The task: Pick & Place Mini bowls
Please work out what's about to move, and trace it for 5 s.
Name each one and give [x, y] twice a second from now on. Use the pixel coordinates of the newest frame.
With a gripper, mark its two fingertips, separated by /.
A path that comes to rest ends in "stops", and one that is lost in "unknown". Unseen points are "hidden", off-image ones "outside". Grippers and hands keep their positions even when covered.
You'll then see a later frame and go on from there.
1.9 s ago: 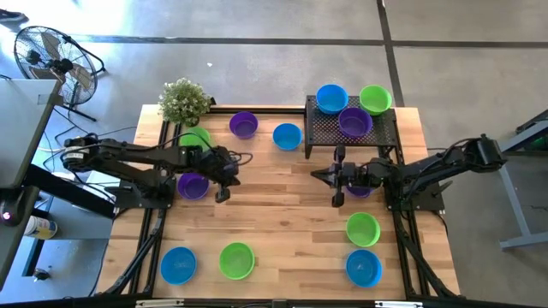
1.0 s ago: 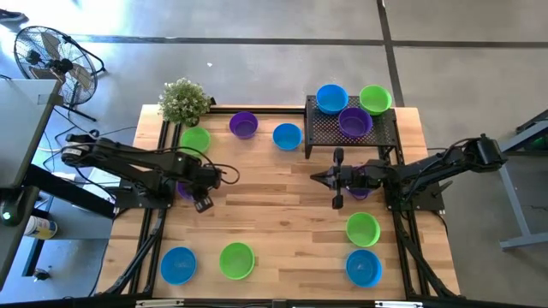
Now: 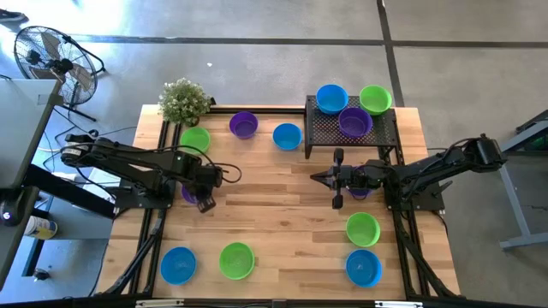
purple mini bowl: [196, 190] [197, 190] [228, 186] [259, 181] [274, 182] [278, 185] [279, 186] stops
robot's left gripper: [204, 193]/[207, 199] [205, 197]/[208, 205] [213, 199]/[213, 199] [263, 189]/[263, 189] [278, 198]/[278, 199] [278, 195]/[278, 199] [272, 187]/[272, 187] [252, 183]/[252, 183] stops
robot's right gripper: [310, 177]/[310, 177] [310, 177]/[310, 177] [310, 177]/[310, 177] [310, 175]/[310, 175] [310, 174]/[310, 174] [310, 173]/[310, 173] [308, 173]/[308, 172] [291, 187]/[292, 182] [286, 203]/[286, 196] [284, 202]/[284, 200] [286, 198]/[286, 198]

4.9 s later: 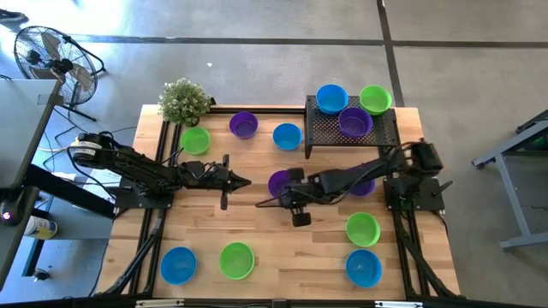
purple mini bowl: [283, 185] [283, 185] [284, 185] [286, 184] [288, 191] [310, 168] [349, 131] [363, 116] [358, 118] [355, 120] [355, 121]
robot's right gripper: [285, 200]/[285, 200] [289, 185]/[291, 181] [294, 178]/[299, 175] [293, 185]/[298, 183] [294, 187]/[295, 186] [309, 165]/[309, 165] [372, 122]/[372, 122] [370, 113]/[370, 113] [367, 115]/[368, 115] stops

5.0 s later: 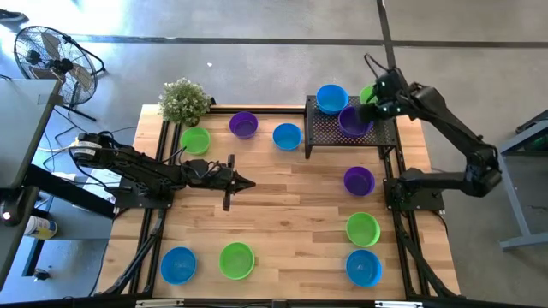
green mini bowl: [363, 229] [363, 229] [363, 229] [363, 229] hidden hidden [361, 223] [346, 193] [336, 151] [365, 101] [375, 98]
robot's right gripper: [366, 114]/[369, 113] [347, 124]/[347, 124] [334, 142]/[334, 142] [331, 178]/[331, 178] [343, 221]/[348, 217] [342, 233]/[350, 230] [342, 232]/[344, 231] [327, 222]/[327, 222] [325, 167]/[326, 167] [349, 105]/[349, 105] [366, 105]/[366, 105]

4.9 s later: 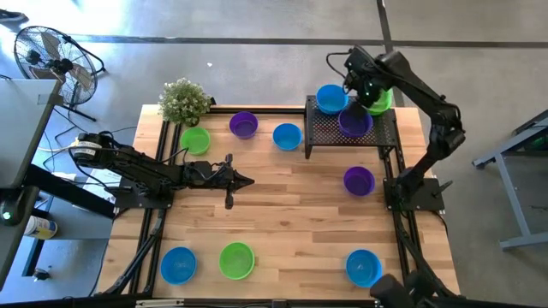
robot's left gripper: [255, 182]/[255, 182] [255, 182]/[255, 182] [255, 182]/[255, 182] [255, 182]/[255, 182] [255, 183]/[255, 184] [255, 183]/[255, 183] [255, 183]/[255, 183] [255, 183]/[255, 183] [255, 183]/[255, 183] [253, 194]/[253, 194] [255, 196]/[255, 196]
robot's right gripper: [364, 104]/[364, 104] [366, 105]/[366, 105] [366, 104]/[369, 101] [366, 95]/[367, 94] [347, 84]/[347, 84] [336, 107]/[336, 107] [332, 136]/[332, 136] [327, 154]/[327, 154] [326, 166]/[326, 166] [325, 173]/[325, 173] [326, 183]/[326, 183]

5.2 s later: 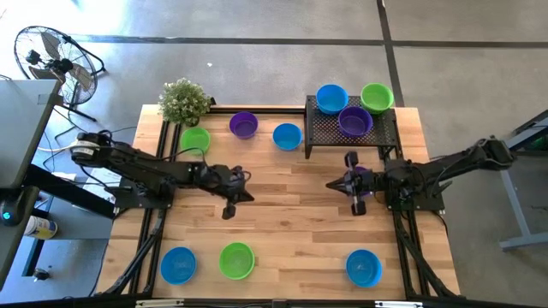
robot's left gripper: [254, 199]/[254, 200] [247, 190]/[247, 190] [245, 169]/[245, 169] [248, 170]/[248, 170] [265, 153]/[266, 153] [276, 145]/[276, 146] [275, 134]/[277, 138] [270, 123]/[275, 127] [272, 124]/[279, 129] [271, 127]/[277, 131] [271, 133]/[275, 136]

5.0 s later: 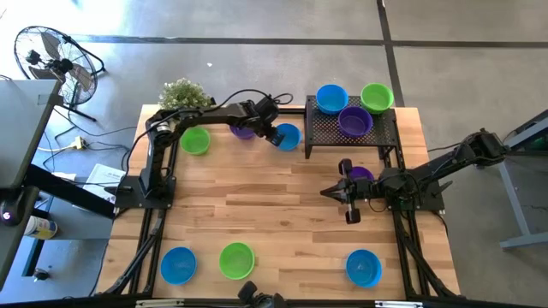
blue mini bowl: [286, 137] [282, 142] [280, 153] [284, 185] [292, 192] stops
robot's left gripper: [271, 133]/[275, 136] [271, 136]/[272, 137] [268, 139]/[268, 139] [280, 171]/[280, 171] [285, 178]/[285, 178] [284, 172]/[286, 177] [278, 186]/[278, 186] [261, 196]/[262, 197] [254, 194]/[254, 194] stops
robot's right gripper: [321, 193]/[321, 193] [321, 193]/[321, 193] [321, 193]/[321, 193] [321, 193]/[321, 193] [321, 193]/[321, 193] [321, 192]/[321, 192] [319, 184]/[319, 184] [301, 197]/[301, 195] [297, 212]/[296, 205] [297, 209]/[296, 204] [296, 211]/[296, 211]

